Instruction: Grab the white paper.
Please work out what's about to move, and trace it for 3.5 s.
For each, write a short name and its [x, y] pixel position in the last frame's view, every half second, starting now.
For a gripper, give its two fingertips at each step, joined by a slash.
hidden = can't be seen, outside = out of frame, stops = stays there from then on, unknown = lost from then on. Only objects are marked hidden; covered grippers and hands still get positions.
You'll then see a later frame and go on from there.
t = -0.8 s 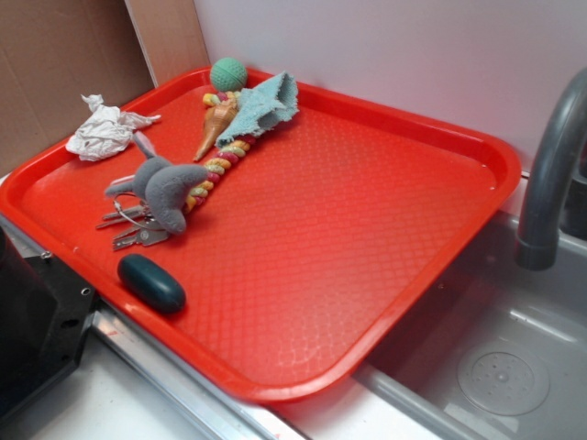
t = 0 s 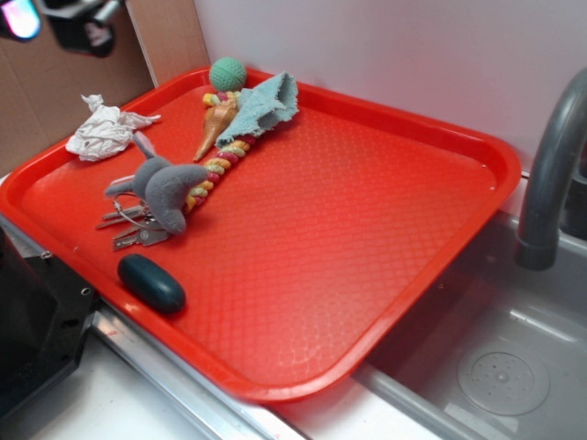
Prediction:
crumpled white paper: [106, 131] [106, 131] [106, 132] [105, 133] [105, 134] [115, 101] [126, 68] [135, 42]
robot's right gripper: [29, 42]/[92, 52] [70, 58]/[135, 49] [68, 69]/[133, 56] [68, 110]/[124, 83] [74, 138]/[129, 117] [87, 136]/[117, 125] [110, 112]/[128, 107] [141, 3]/[159, 0]

